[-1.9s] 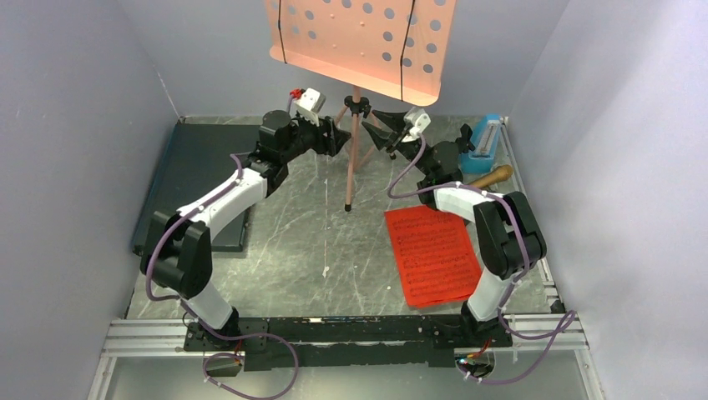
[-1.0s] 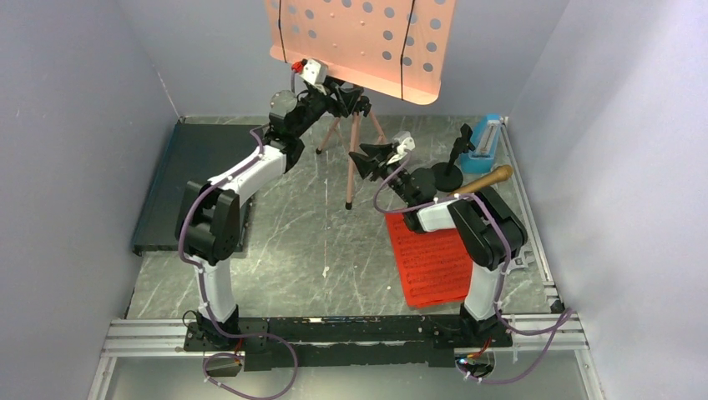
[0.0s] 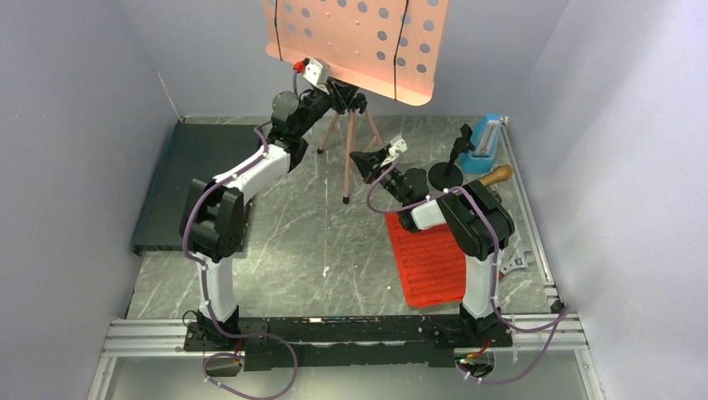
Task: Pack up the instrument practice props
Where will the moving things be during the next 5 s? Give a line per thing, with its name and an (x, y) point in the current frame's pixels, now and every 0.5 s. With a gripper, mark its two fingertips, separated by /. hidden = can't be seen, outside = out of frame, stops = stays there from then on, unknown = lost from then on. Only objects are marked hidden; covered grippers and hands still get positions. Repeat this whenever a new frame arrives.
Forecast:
pink perforated music stand with tripod legs: (354, 71) (354, 80) (350, 84) (347, 85) (341, 90) (337, 95) (336, 97) (334, 99) (333, 99) (335, 99) (320, 107)
robot's left gripper: (359, 78)/(363, 81) (354, 89)/(359, 92) (352, 93)/(356, 96) (347, 96)/(352, 100) (344, 99)/(349, 102) (340, 107)/(345, 111) (338, 110)/(343, 114) (337, 112)/(342, 115) (337, 113)/(342, 116) (336, 126)/(340, 129) (325, 135)/(330, 139)
robot's right gripper: (350, 153)/(350, 153) (345, 148)/(345, 148) (341, 165)/(348, 160) (336, 176)/(345, 168) (336, 168)/(336, 168) (333, 164)/(335, 162) (331, 189)/(338, 180) (325, 187)/(329, 181) (326, 183)/(328, 180) (325, 180)/(325, 179) (320, 189)/(321, 186)

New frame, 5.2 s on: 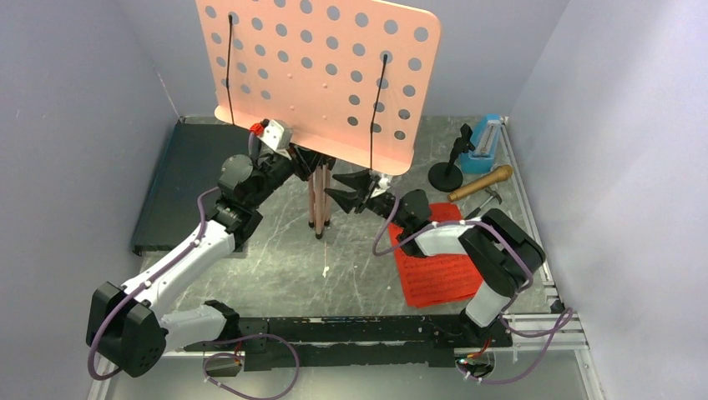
pink perforated music stand with tripod legs: (317, 110) (316, 112) (315, 114) (319, 119) (318, 128) (326, 140) (338, 156) (344, 172) (338, 192) (339, 196) (340, 199)
robot's left gripper: (324, 139)/(329, 143) (324, 140)/(328, 143) (322, 143)/(327, 146) (320, 149)/(325, 152) (308, 173)/(313, 176) (321, 177)/(326, 179) (331, 187)/(336, 188) (336, 198)/(341, 199) (330, 216)/(334, 216) (329, 224)/(334, 224) (323, 203)/(340, 205)
robot's right gripper: (325, 188)/(332, 176) (314, 195)/(330, 169) (304, 190)/(317, 169) (299, 202)/(305, 188) (283, 228)/(289, 217) (292, 229)/(300, 222) (302, 231)/(310, 229) (309, 235)/(315, 237) (315, 236)/(323, 241) (336, 234)/(352, 238) (353, 228)/(375, 222)

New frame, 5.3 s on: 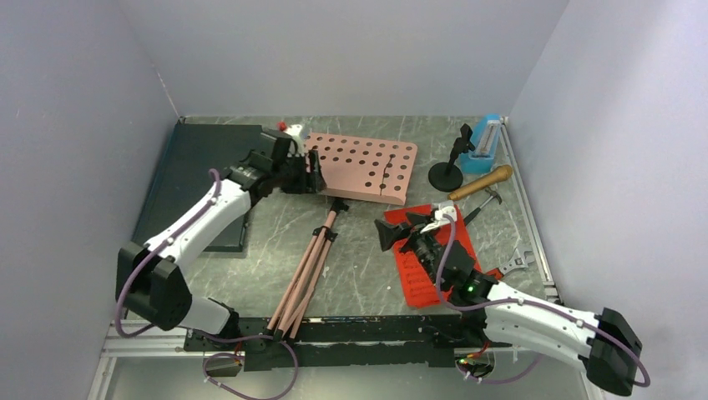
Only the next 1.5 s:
robot's left gripper: (305, 186)/(325, 186) (227, 170)/(262, 164) (164, 188)/(204, 177) (167, 216)/(207, 206)
robot's right gripper: (377, 218)/(406, 211) (428, 199)/(465, 201) (462, 198)/(501, 205) (524, 225)/(543, 251)

